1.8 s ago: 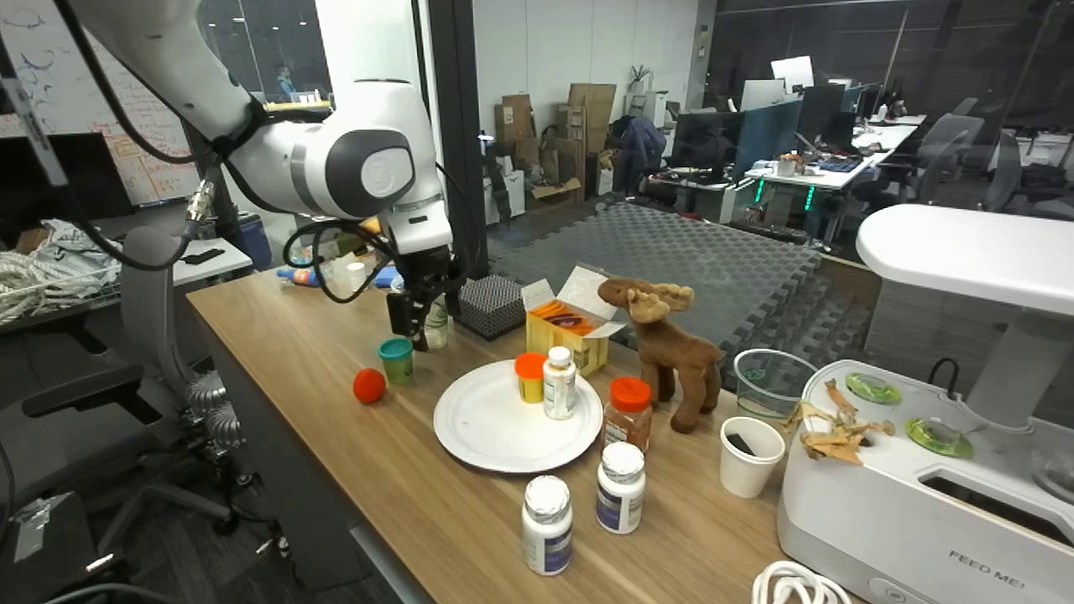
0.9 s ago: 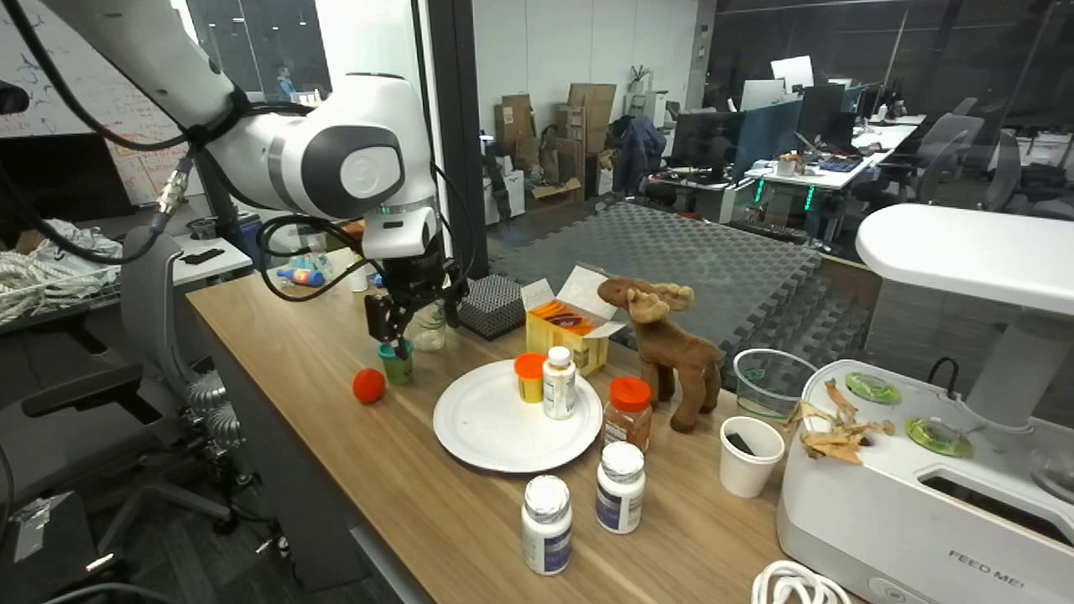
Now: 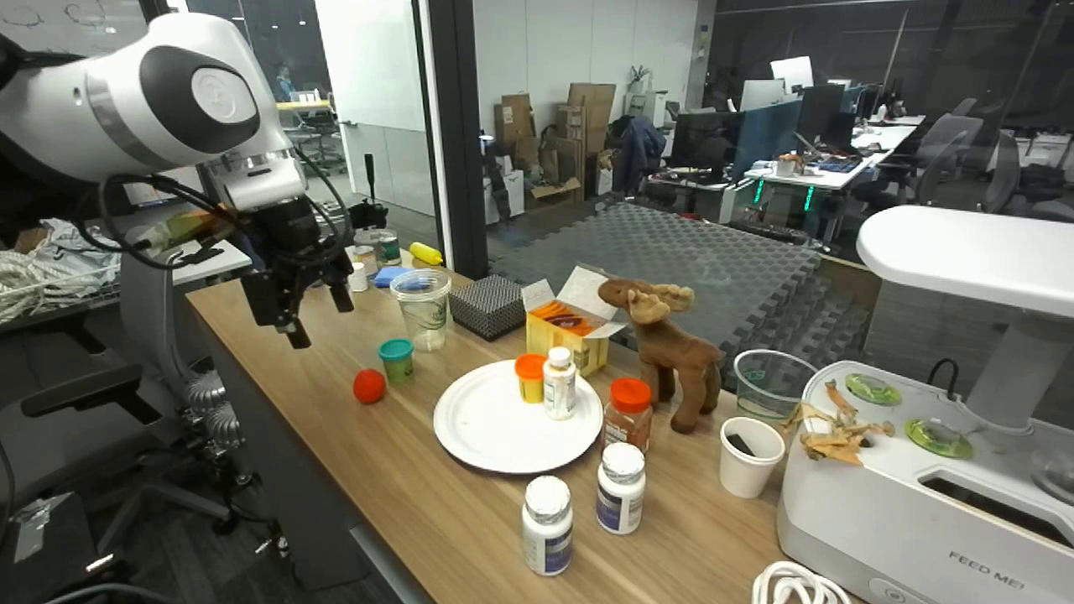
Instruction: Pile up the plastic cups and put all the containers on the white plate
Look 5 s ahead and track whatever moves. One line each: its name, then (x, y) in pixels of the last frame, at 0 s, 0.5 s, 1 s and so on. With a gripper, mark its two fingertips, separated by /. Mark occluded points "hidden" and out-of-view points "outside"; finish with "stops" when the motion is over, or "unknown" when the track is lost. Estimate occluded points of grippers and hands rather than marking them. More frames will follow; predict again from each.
gripper: (304, 345)/(346, 312) (385, 357)/(394, 331) (441, 343)/(423, 322) (423, 334)/(388, 317) (390, 346)/(346, 332) (400, 339)/(362, 322) (405, 346)/(364, 331) (420, 341)/(374, 327) (418, 347)/(368, 333) (418, 352)/(366, 341) (418, 357)/(374, 347)

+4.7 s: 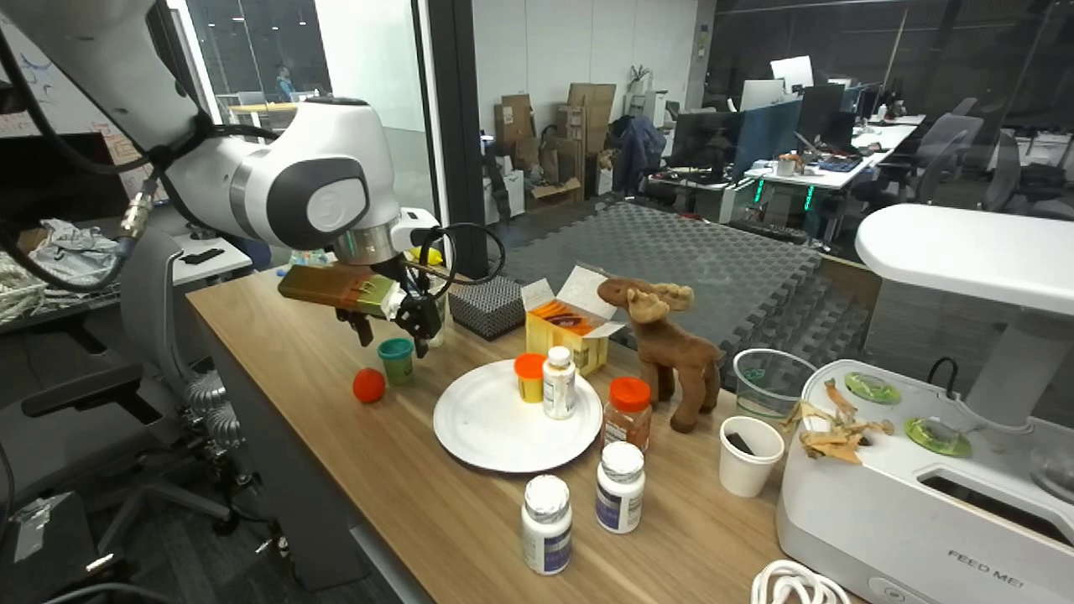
green tub with teal lid: (396, 361) (398, 361) (421, 359) (445, 358) (468, 364) (489, 375) stops
gripper: (420, 354)/(369, 343) (416, 358)/(385, 351) (441, 343)/(413, 339) (464, 334)/(435, 331) (491, 366)/(462, 361) (508, 365)/(473, 360) (512, 342)/(462, 335) (446, 336)/(401, 325) (389, 349)/(348, 332) (375, 374)/(334, 352) (383, 392)/(343, 370)

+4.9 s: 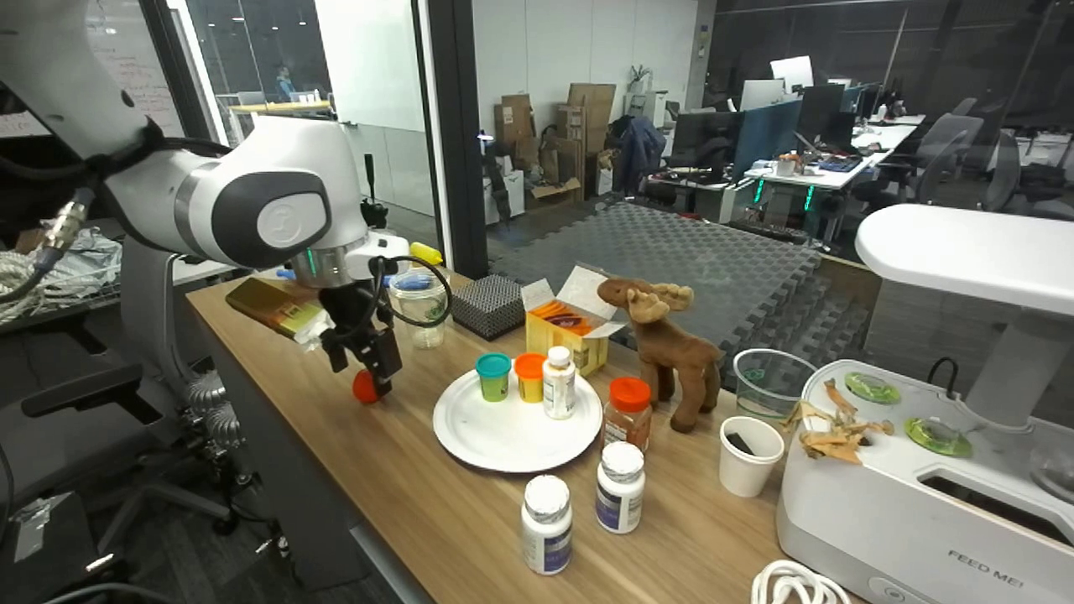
red toy fruit: (369, 386) (384, 380) (399, 375) (428, 373) (459, 385) (455, 400) stops
gripper: (382, 393)/(342, 370) (382, 396)/(352, 379) (382, 396)/(362, 384) (446, 380)/(428, 368) (471, 392)/(455, 379) (462, 408)/(447, 395) (465, 408)/(441, 389) (481, 395)/(451, 372) (533, 386)/(499, 361) (606, 379)/(560, 351) (610, 376)/(556, 350)

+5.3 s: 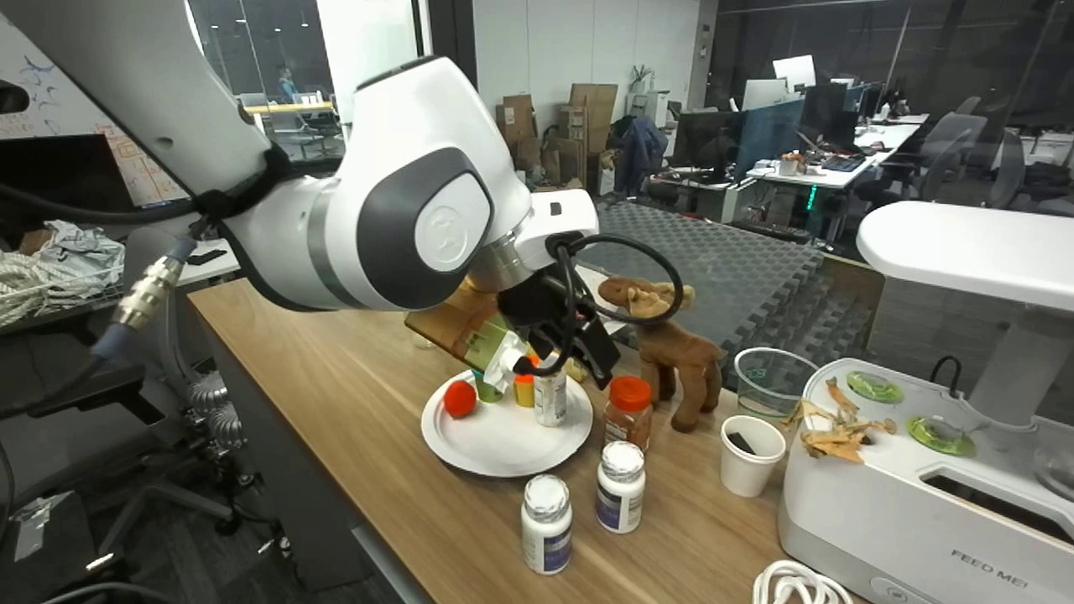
spice jar with red lid: (628, 418) (628, 418) (628, 418) (628, 418) (628, 418) (637, 424) (637, 408) (612, 378) (580, 369) (547, 384) (517, 388)
gripper: (602, 383)/(549, 356) (602, 392)/(547, 365) (671, 349)/(597, 330) (670, 361)/(592, 340) (651, 411)/(579, 384) (648, 414)/(606, 396) (679, 409)/(641, 396) (623, 350)/(587, 339) (603, 355)/(567, 344) (568, 365)/(532, 354) (534, 375)/(500, 365)

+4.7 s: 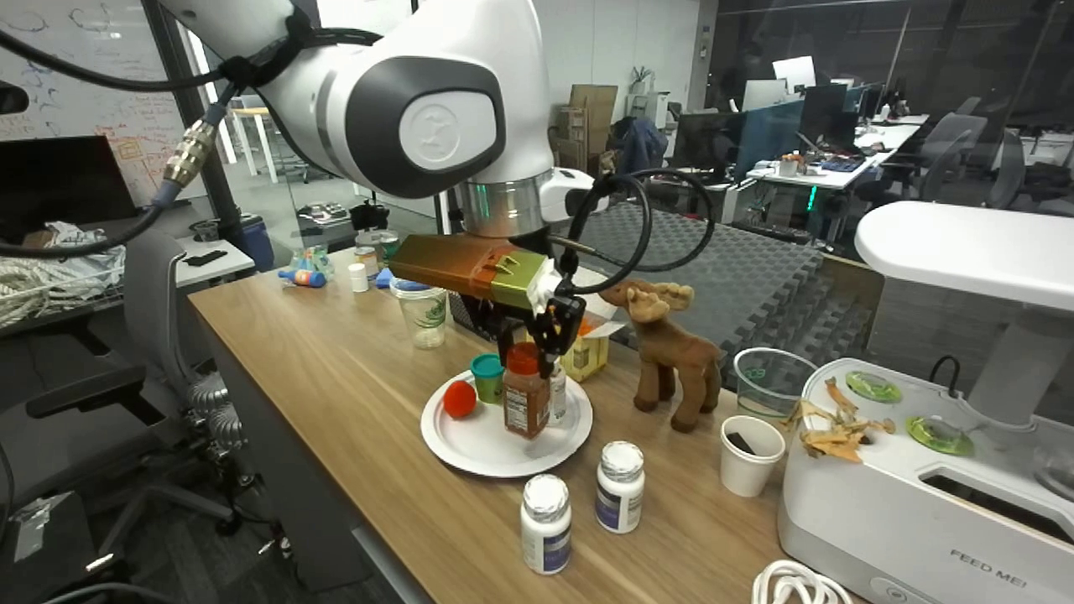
spice jar with red lid: (525, 391) (509, 386) (506, 387) stops
white pill bottle with blue label: (619, 487) (619, 487) (619, 487) (619, 487) (619, 487) (619, 487) (619, 487) (620, 485) (638, 469) (628, 421) (582, 400)
gripper: (546, 374)/(511, 363) (527, 371)/(493, 362) (519, 366)/(486, 358) (519, 375)/(486, 366) (551, 359)/(488, 344) (640, 395)/(563, 366) (647, 483)/(572, 437) (653, 491)/(589, 448) (650, 482)/(617, 458) (654, 409)/(619, 393) (596, 383)/(565, 371)

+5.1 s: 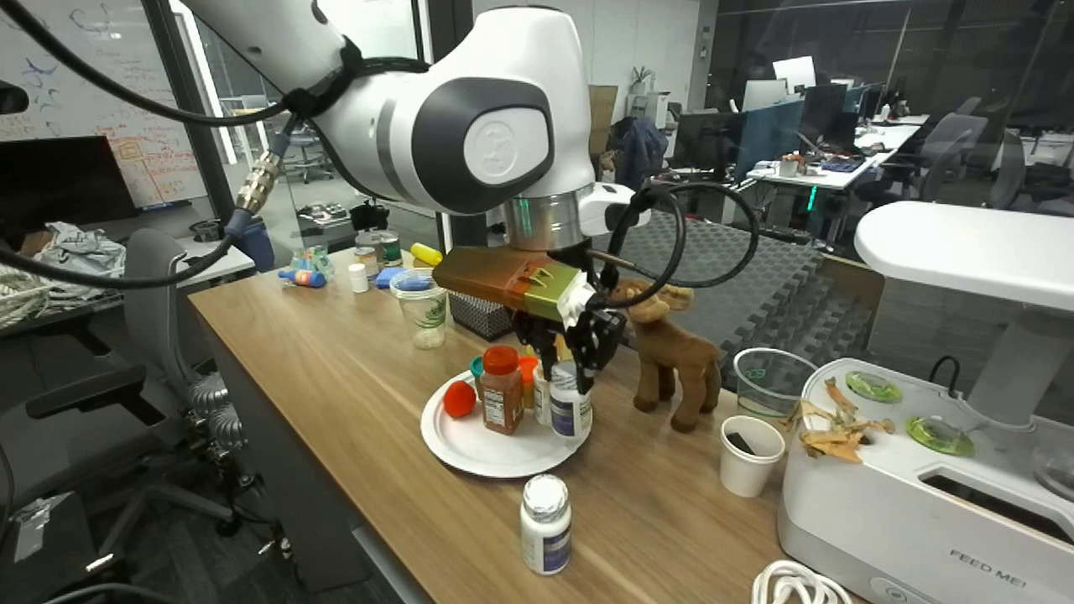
white pill bottle with blue label: (569, 403) (544, 414) (534, 420) (530, 421) (530, 421) (530, 421) (530, 421) hidden hidden hidden (530, 421)
white pill bottle with blue label: (545, 525) (545, 525) (545, 525) (545, 525) (545, 525) (545, 525) (545, 525) (545, 524) (545, 522) (553, 513) (566, 452)
gripper: (584, 390)/(554, 378) (558, 404)/(528, 392) (559, 413)/(517, 395) (613, 411)/(545, 381) (618, 462)/(545, 415) (586, 495)/(516, 440) (570, 512)/(505, 453) (549, 529)/(504, 481) (540, 526)/(514, 497) (546, 524)/(520, 494) (569, 460)/(541, 438)

